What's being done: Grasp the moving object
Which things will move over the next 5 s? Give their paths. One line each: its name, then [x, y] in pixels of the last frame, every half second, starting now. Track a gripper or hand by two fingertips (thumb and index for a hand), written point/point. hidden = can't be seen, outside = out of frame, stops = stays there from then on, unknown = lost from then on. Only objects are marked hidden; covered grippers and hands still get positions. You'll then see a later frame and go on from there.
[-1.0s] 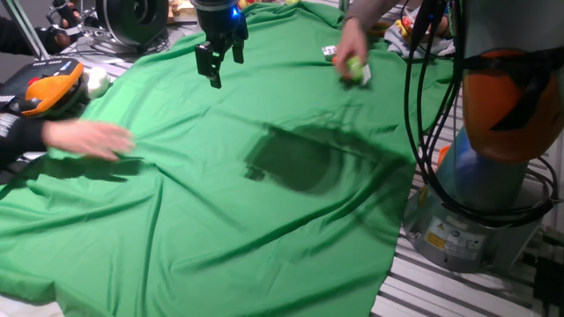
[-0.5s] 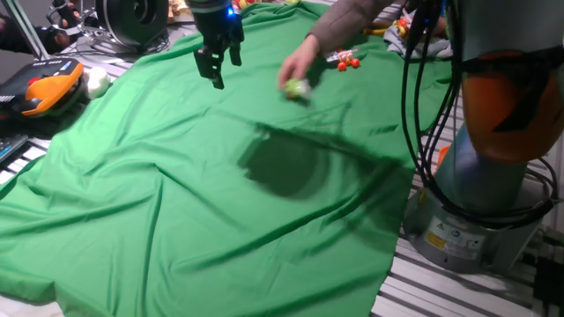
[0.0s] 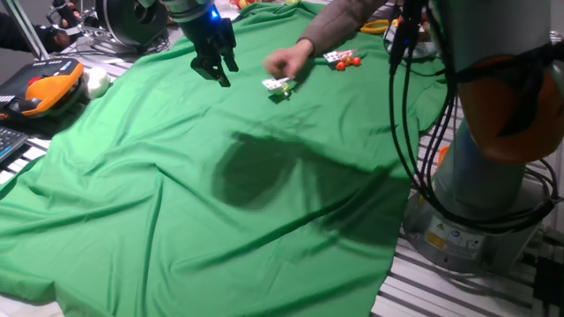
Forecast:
green and white wind-up toy: [279, 87] [273, 96] [270, 98] [269, 101] [268, 103] [267, 105] [265, 107] stops
orange wind-up toy: [342, 59] [342, 59] [345, 58] [346, 54] [349, 48] [360, 40] [352, 46] stops
human hand on the right: [287, 77]/[272, 74] [296, 69]/[289, 77] [339, 56]/[325, 64] [347, 48]/[334, 53] [354, 39]/[342, 43] [357, 29]/[349, 40] [351, 34]/[342, 39] [371, 41]/[355, 45] [371, 40]/[354, 43] [367, 28]/[354, 31] [364, 23]/[352, 27]
gripper: [226, 84]/[234, 69] [230, 79]/[232, 75] [231, 77]/[231, 77] [230, 77]/[230, 77] [230, 77]/[231, 76] [229, 84]/[238, 73] [232, 80]/[250, 61] [234, 97]/[258, 76] [240, 107]/[264, 87] [241, 108]/[266, 89] [243, 106]/[269, 87]

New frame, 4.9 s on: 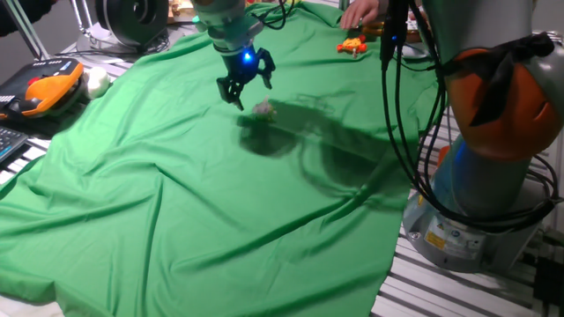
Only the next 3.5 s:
green and white wind-up toy: [264, 110] [264, 110] [264, 110] [262, 111] [256, 105] [249, 94] [243, 89] [241, 92]
human hand on the right: [364, 23]/[352, 27] [363, 21]/[352, 26] [366, 18]/[356, 23] [368, 18]/[357, 22] [369, 16]/[361, 20] [371, 14]/[363, 18] [387, 17]/[379, 22] [391, 18]/[385, 23]
gripper: [241, 107]/[267, 88] [248, 112]/[273, 95] [249, 120]/[274, 105] [254, 119]/[270, 108] [251, 110]/[263, 101] [244, 98]/[256, 89] [239, 92]/[252, 82] [238, 97]/[249, 86]

